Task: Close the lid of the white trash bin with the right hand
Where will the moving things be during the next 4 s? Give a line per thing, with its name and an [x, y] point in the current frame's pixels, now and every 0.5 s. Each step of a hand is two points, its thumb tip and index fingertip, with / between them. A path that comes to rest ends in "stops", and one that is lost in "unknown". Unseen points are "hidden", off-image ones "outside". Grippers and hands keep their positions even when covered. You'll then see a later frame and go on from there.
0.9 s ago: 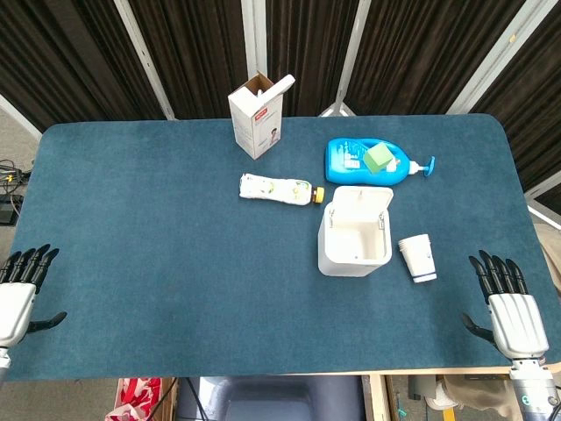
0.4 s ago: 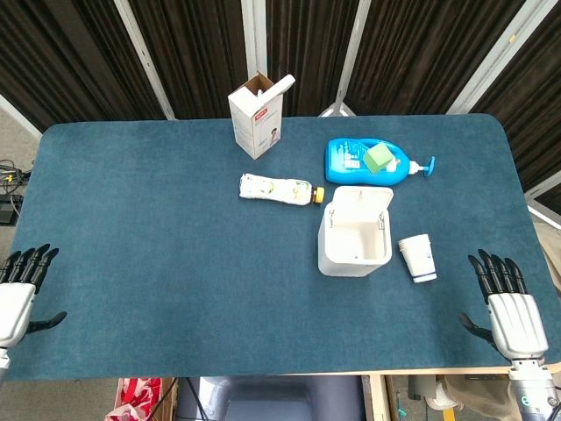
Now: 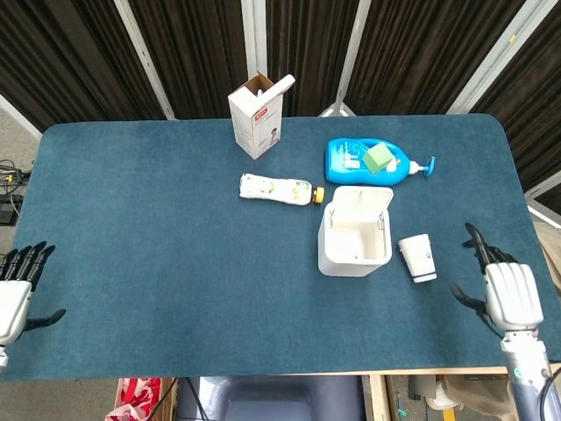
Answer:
white trash bin lid: [361, 203] [361, 203] [361, 203] [361, 205] [359, 213] [358, 227] [358, 232] stops
right robot hand: [453, 285]/[466, 225] [440, 217]/[440, 167] [396, 196]/[387, 166] [382, 207]/[370, 186] [376, 227]/[361, 206] [372, 254]/[357, 235] [371, 268]/[354, 250] [370, 271]/[353, 251] [373, 266]/[357, 244]

